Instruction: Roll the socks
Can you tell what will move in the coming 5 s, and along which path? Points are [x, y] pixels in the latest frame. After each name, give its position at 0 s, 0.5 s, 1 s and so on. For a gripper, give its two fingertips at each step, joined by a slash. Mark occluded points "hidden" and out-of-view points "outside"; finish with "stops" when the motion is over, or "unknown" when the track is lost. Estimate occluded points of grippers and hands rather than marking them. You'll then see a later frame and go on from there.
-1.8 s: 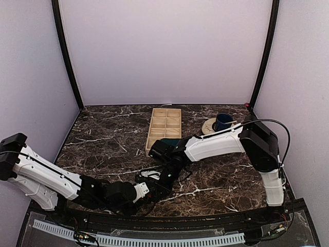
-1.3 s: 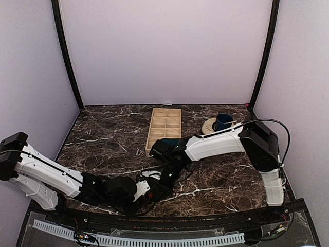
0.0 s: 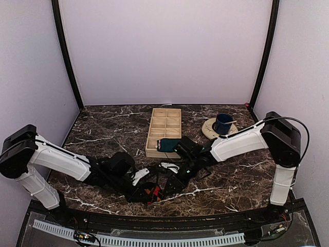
robot's left gripper: [149, 199]/[149, 200] [149, 199]/[149, 199] [148, 197]/[149, 197] [147, 197]/[147, 197] [147, 197]/[147, 197] [146, 197]/[147, 197] [146, 196]/[146, 196] [142, 190]/[145, 191] [134, 179]/[140, 181] [131, 177]/[137, 181] [134, 177]/[141, 185]
robot's right gripper: [164, 194]/[166, 191] [167, 190]/[170, 184] [165, 202]/[166, 193] [160, 202]/[160, 191] [157, 199]/[157, 188] [156, 201]/[155, 192] [156, 197]/[156, 194] [155, 196]/[155, 193] [152, 195]/[152, 193] [152, 192]/[153, 191] [154, 190]/[155, 189]

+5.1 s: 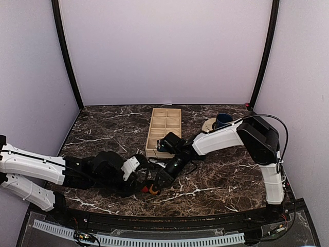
red and orange argyle black sock: [150, 188] [153, 189] [155, 189] hidden hidden hidden hidden hidden hidden hidden [169, 185]
robot's left gripper: [138, 177]/[144, 186] [146, 183]/[150, 193] [146, 187]/[148, 198] [148, 186]/[148, 197] [149, 185]/[150, 196] [152, 184]/[152, 195] [152, 183]/[152, 193] [154, 184]/[155, 193] [155, 186]/[156, 191] [158, 186]/[159, 190] [162, 185]/[162, 189]
robot's right gripper: [154, 190]/[155, 189] [155, 189]/[155, 189] [155, 190]/[156, 190] [155, 190]/[156, 190] [155, 189]/[156, 190] [155, 190]/[156, 190] [156, 189]/[157, 190] [157, 189]/[158, 189] [158, 188]/[159, 189] [161, 186]/[163, 188] [165, 185]/[168, 186]

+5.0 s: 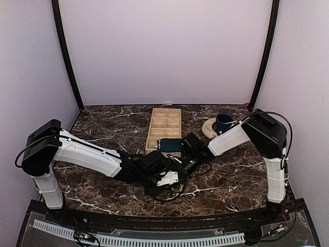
red and orange argyle black sock: [169, 185] [170, 184] [171, 183] [172, 182] [173, 181] [173, 179] [169, 172] [160, 160] [151, 148] [154, 133] [157, 118]
robot's left gripper: [162, 185]/[162, 189] [163, 185]/[164, 189] [165, 184]/[165, 188] [166, 183]/[166, 187] [166, 183]/[167, 187] [168, 182]/[169, 186] [166, 180]/[166, 183] [158, 179]/[159, 182] [147, 153]/[149, 155] [146, 122]/[148, 124] [153, 117]/[155, 119]
robot's right gripper: [165, 185]/[168, 186] [167, 183]/[170, 185] [168, 182]/[172, 184] [172, 181]/[176, 183] [177, 180]/[180, 183] [184, 177]/[188, 180] [186, 172]/[191, 175] [186, 171]/[191, 173] [185, 167]/[190, 169] [182, 148]/[188, 149] [181, 143]/[187, 143]

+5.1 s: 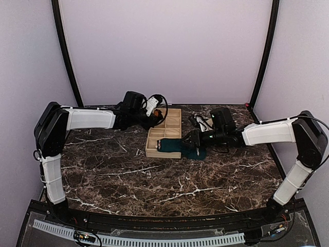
red and orange argyle black sock: [157, 115] [160, 121] [162, 125] [162, 127] [161, 129] hidden hidden hidden hidden hidden [155, 134]
robot's left gripper: [154, 117]/[157, 119] [158, 123]/[160, 125] [158, 128]/[160, 130] [159, 129]/[161, 131] [158, 131]/[160, 133] [156, 133]/[158, 135] [155, 136]/[157, 138] [156, 138]/[158, 139] [155, 136]/[160, 139] [154, 134]/[160, 138] [154, 128]/[161, 132]

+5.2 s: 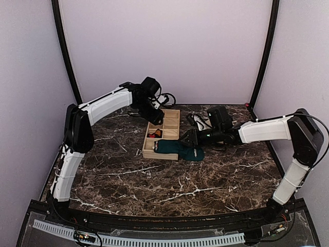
dark green sock: [179, 149] [179, 149] [179, 149] [179, 149] [179, 149] [179, 149] [179, 149] [179, 148] [179, 145] [151, 138] [130, 161]
robot's left gripper: [155, 120]/[162, 124] [144, 131]/[152, 133] [146, 143]/[154, 143] [147, 147]/[155, 146] [151, 144]/[160, 143] [153, 145]/[162, 145] [155, 147]/[162, 147] [161, 146]/[162, 146] [160, 137]/[161, 137] [132, 129]/[133, 129] [109, 169]/[109, 168]
robot's right gripper: [179, 141]/[185, 141] [184, 142]/[190, 142] [185, 144]/[192, 144] [185, 145]/[192, 145] [185, 145]/[192, 145] [184, 144]/[191, 143] [184, 145]/[191, 144] [185, 144]/[192, 143] [185, 142]/[192, 142] [184, 141]/[191, 140] [165, 149]/[172, 147]

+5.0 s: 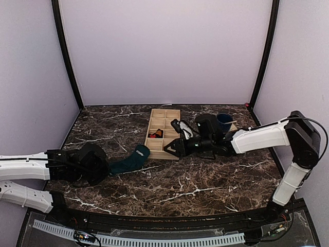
dark green sock: [129, 163] [128, 176] [127, 176] [128, 176] [128, 176] [129, 176] [135, 178] [139, 180] [137, 179] stops
robot's left gripper: [109, 170]/[110, 170] [104, 196]/[114, 188] [102, 173]/[109, 169] [112, 168]/[119, 168] [124, 181]/[127, 182] [127, 188]/[129, 188] [141, 188]/[144, 189] [144, 184]/[152, 187] [134, 170]/[143, 174] [124, 176]/[133, 180] [119, 174]/[126, 177]
robot's right gripper: [164, 149]/[171, 147] [149, 159]/[155, 156] [140, 156]/[146, 153] [136, 156]/[139, 155] [138, 164]/[140, 163] [133, 162]/[135, 161] [130, 162]/[133, 160] [130, 163]/[133, 161] [125, 159]/[131, 154] [122, 158]/[130, 151] [125, 165]/[135, 160]

